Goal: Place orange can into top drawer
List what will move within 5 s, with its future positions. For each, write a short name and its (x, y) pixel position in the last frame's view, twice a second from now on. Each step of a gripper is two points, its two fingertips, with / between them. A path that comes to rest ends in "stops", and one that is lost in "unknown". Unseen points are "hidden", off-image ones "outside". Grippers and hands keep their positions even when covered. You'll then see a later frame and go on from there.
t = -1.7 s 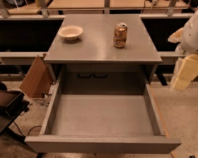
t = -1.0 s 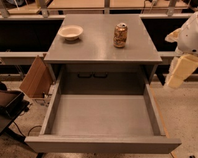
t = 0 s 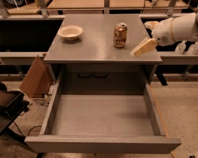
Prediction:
orange can: (120, 35) (120, 35) (120, 35) (120, 35) (120, 35) (119, 35) (118, 35) (116, 34) (116, 30) (118, 26) (122, 34)
robot gripper: (131, 55)/(145, 24) (127, 48)/(142, 24) (123, 42)/(139, 22) (119, 37)/(134, 20) (113, 33)/(127, 20) (108, 33)/(119, 23) (107, 32)/(114, 25) (108, 31)/(113, 26) (108, 27)/(112, 21) (108, 24)/(112, 16) (111, 32)/(116, 23)

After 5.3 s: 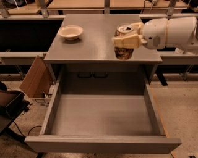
orange can: (124, 42) (119, 55) (117, 60) (114, 83) (110, 96) (107, 102) (106, 104) (106, 105) stops
robot gripper: (113, 41)/(118, 30) (109, 54)/(113, 43) (107, 59)/(111, 49) (104, 84)/(108, 74) (101, 96)/(105, 87) (98, 102)/(102, 93) (97, 104)/(101, 95) (97, 110)/(105, 91) (96, 115)/(110, 88) (98, 112)/(111, 85) (106, 103)/(117, 75)

